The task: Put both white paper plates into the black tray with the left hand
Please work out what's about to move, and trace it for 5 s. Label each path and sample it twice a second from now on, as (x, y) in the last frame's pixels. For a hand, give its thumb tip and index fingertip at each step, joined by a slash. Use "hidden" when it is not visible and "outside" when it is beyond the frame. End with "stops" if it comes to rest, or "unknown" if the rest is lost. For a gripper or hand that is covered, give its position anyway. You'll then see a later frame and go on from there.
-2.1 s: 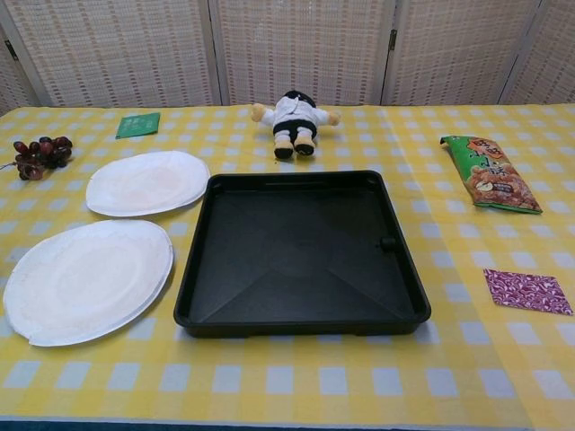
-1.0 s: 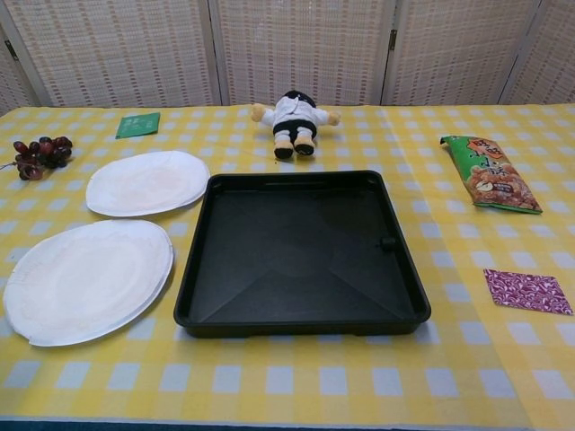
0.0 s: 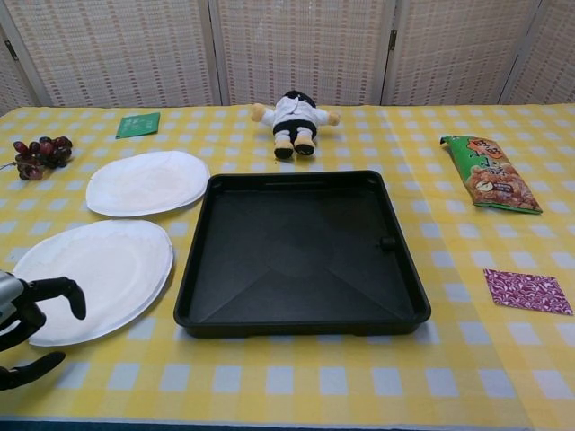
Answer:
white paper plate: (89, 282) (89, 282) (91, 275) (93, 255) (66, 194) (83, 161) (147, 177) (218, 197) (269, 219) (305, 231) (313, 245)
left robot hand: (64, 355)/(81, 318) (78, 347)/(93, 315) (84, 328)/(92, 308) (68, 293)/(71, 289) outside (20, 162)/(20, 153) (93, 180)/(95, 174) (180, 198)/(183, 193) (233, 225)/(237, 219) (255, 275)/(275, 242) (240, 271)/(278, 200)

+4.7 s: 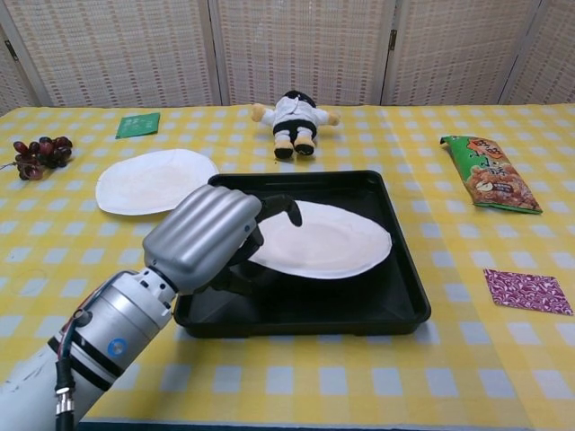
white paper plate: (314, 240) (312, 249) (312, 255) stops
white paper plate: (156, 182) (156, 182) (156, 182) (156, 182) (156, 182) (156, 182) (156, 182) (156, 181) (156, 177) (146, 143) (167, 125)
left robot hand: (259, 288)/(298, 225) (228, 259)/(265, 183) (187, 229)/(212, 170) (155, 218)/(166, 195) (147, 222)/(157, 203) (141, 218)/(149, 201) (137, 217)/(142, 204) (136, 215)/(135, 209) (139, 203)/(137, 198) (123, 170)/(121, 164) (132, 157)/(130, 150)

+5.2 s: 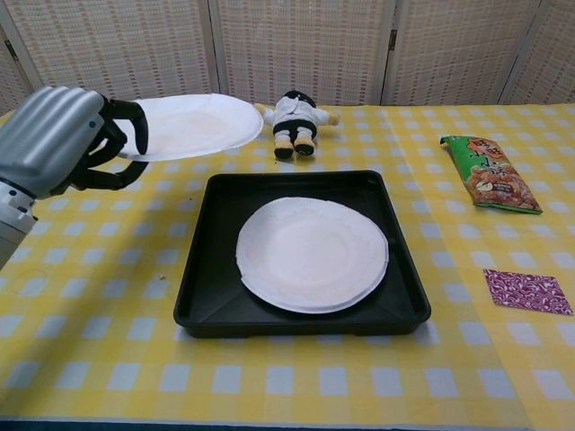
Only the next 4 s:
white paper plate: (185, 127) (279, 180) (321, 212) (314, 226) (322, 242) (320, 248) stops
left robot hand: (146, 161)/(143, 154) (233, 215)/(231, 207) (279, 246)/(278, 237) (283, 258)/(282, 251) (293, 279)/(300, 259) (289, 294)/(327, 220) (268, 277)/(311, 192) outside outside

